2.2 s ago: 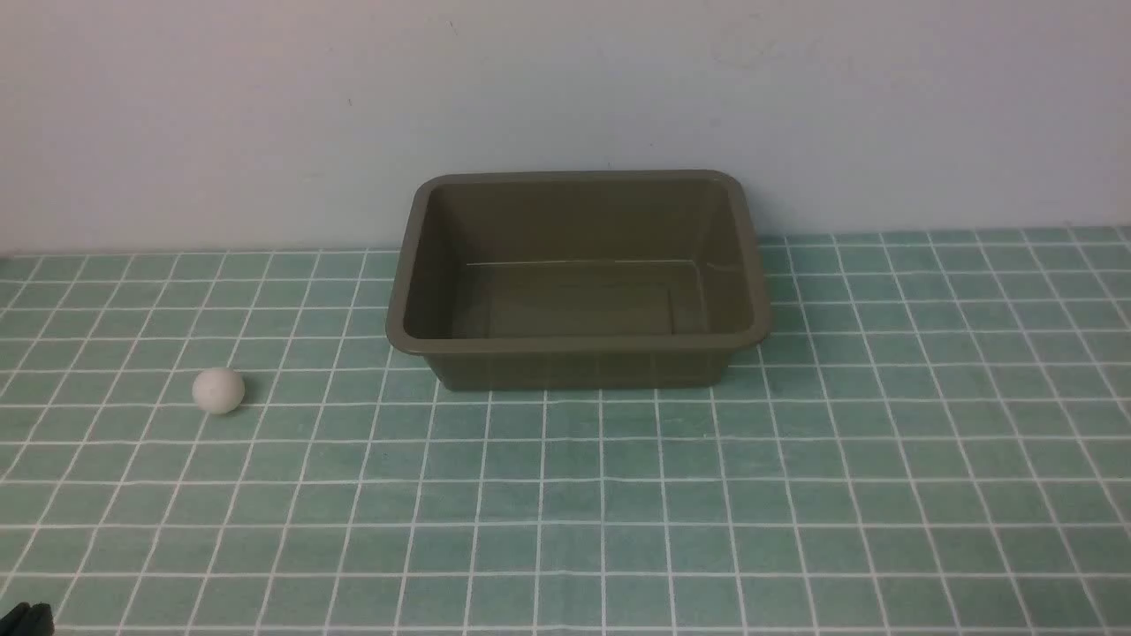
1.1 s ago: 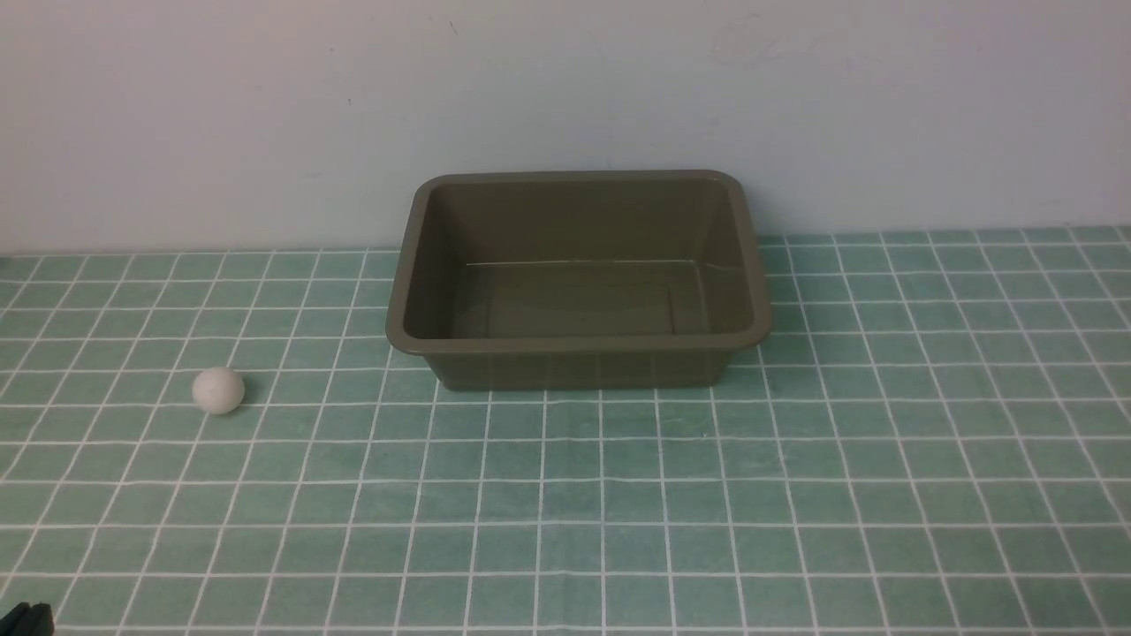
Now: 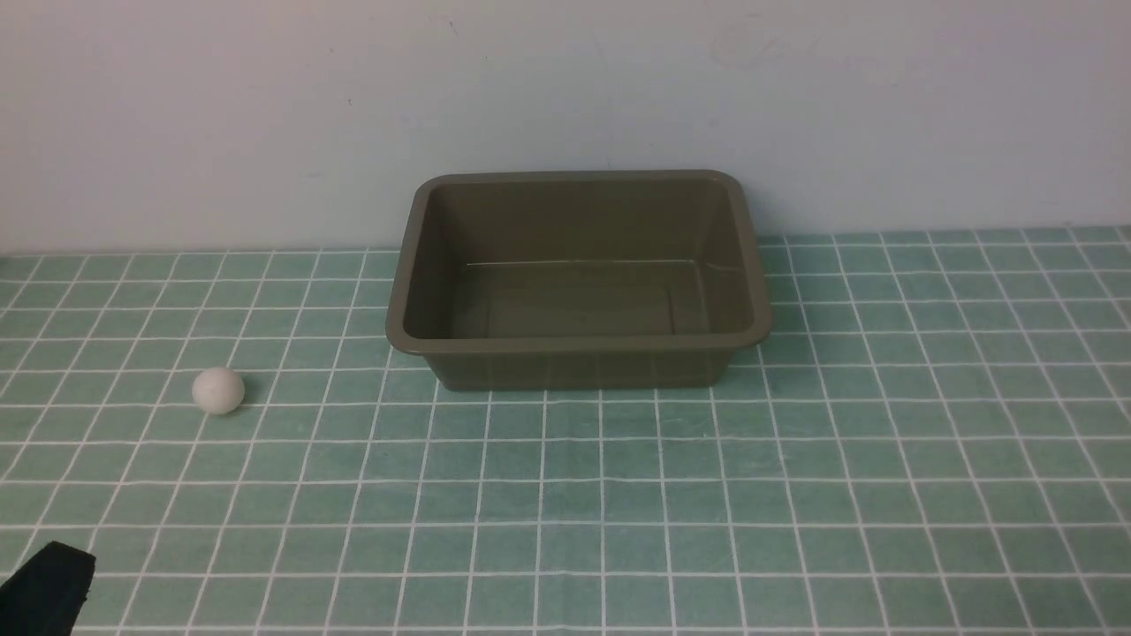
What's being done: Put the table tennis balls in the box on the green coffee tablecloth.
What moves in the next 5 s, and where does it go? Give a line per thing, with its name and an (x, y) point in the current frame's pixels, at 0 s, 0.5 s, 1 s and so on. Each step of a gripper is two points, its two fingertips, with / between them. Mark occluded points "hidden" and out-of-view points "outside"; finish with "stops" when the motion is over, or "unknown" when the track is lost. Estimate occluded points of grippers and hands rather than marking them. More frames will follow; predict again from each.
robot's left gripper: (76, 563)/(76, 563) outside outside (204, 258)/(204, 258) (203, 289)/(203, 289) (83, 228)/(83, 228) outside outside (88, 347)/(88, 347) (107, 396)/(116, 394) (197, 329)/(255, 334)

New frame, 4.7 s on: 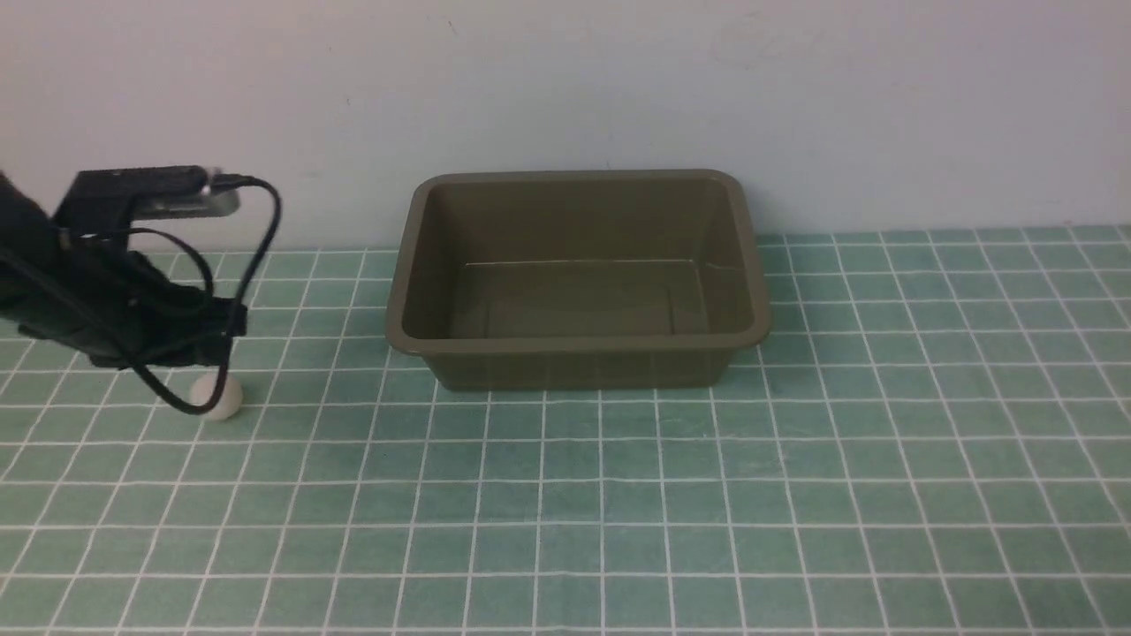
white table tennis ball: (217, 396) (217, 396) (217, 396) (212, 389) (251, 277) hidden hidden (555, 314) (578, 325) (602, 333) (607, 318)
robot's left gripper: (179, 358)/(204, 357) (190, 341)/(256, 346) (198, 389)/(261, 394) (195, 389)/(238, 396) (214, 281)/(260, 282) (461, 209)/(497, 213) (545, 278)/(578, 288) (538, 283)/(582, 296) (483, 119)/(510, 127) (158, 8)/(158, 8) (41, 193)/(41, 193)

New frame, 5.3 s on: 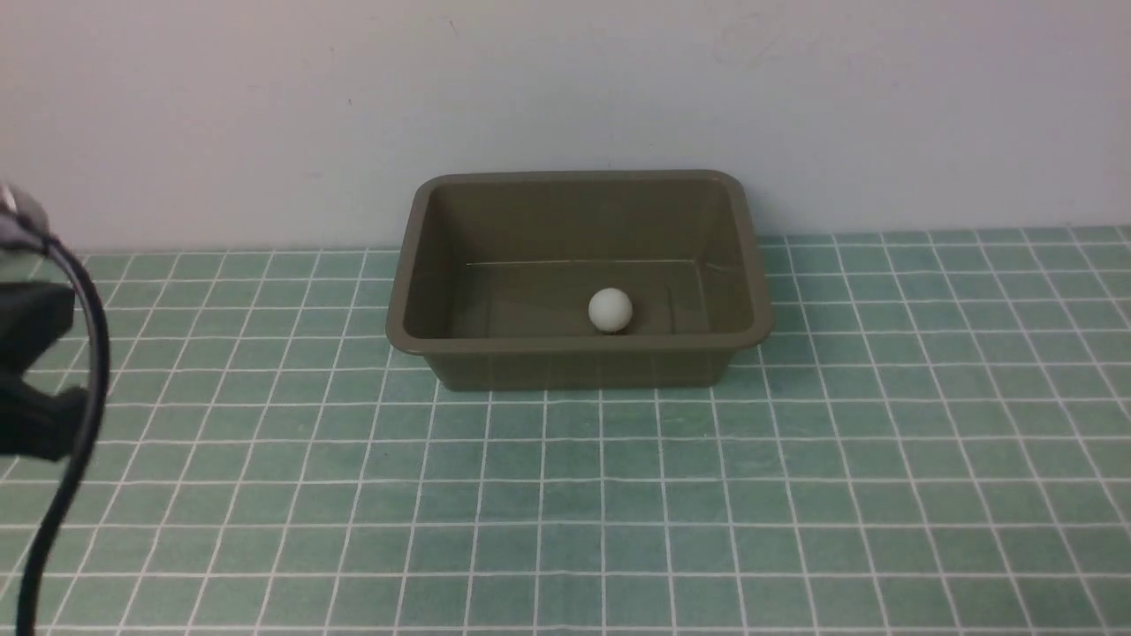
robot's left gripper: (71, 374)/(71, 374) outside outside outside (14, 552)/(14, 552) (11, 551)/(11, 551) (53, 600)/(53, 600) stops

